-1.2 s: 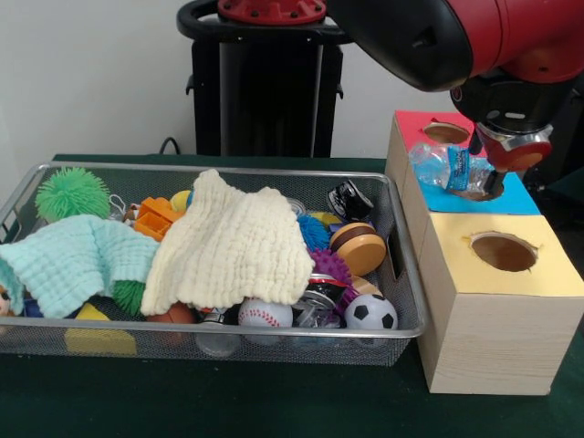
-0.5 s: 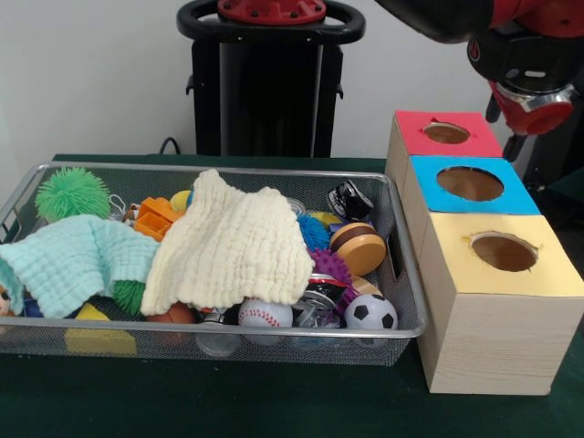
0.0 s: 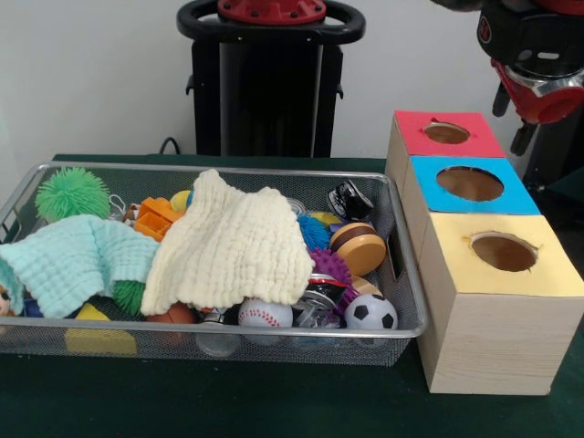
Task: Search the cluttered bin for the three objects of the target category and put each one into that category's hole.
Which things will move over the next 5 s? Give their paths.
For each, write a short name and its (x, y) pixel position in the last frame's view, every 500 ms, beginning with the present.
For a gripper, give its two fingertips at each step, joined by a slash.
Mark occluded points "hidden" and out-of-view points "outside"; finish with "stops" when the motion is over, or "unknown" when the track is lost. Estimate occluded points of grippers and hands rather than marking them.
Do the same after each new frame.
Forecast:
gripper: (504, 121)/(520, 149) (504, 159)/(522, 187) (514, 209)/(533, 240) (473, 280)/(485, 317) (399, 318)/(398, 359) (377, 312)/(376, 356) (379, 308)/(385, 354) (336, 285)/(338, 332) (298, 284)/(294, 332) (268, 286)/(259, 333) (241, 247)/(228, 294)

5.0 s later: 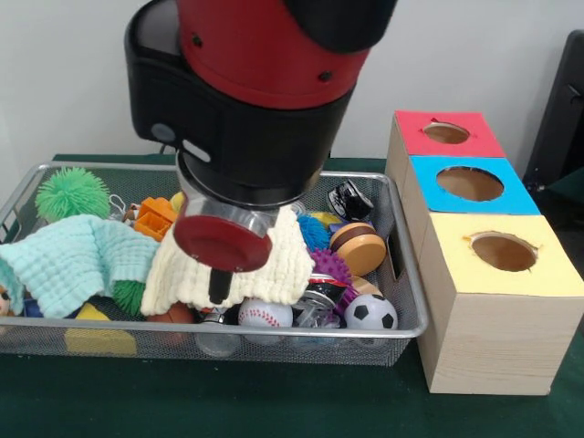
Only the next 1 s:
gripper: (241, 253)/(228, 300) (233, 236)/(222, 283) (154, 228)/(139, 272)

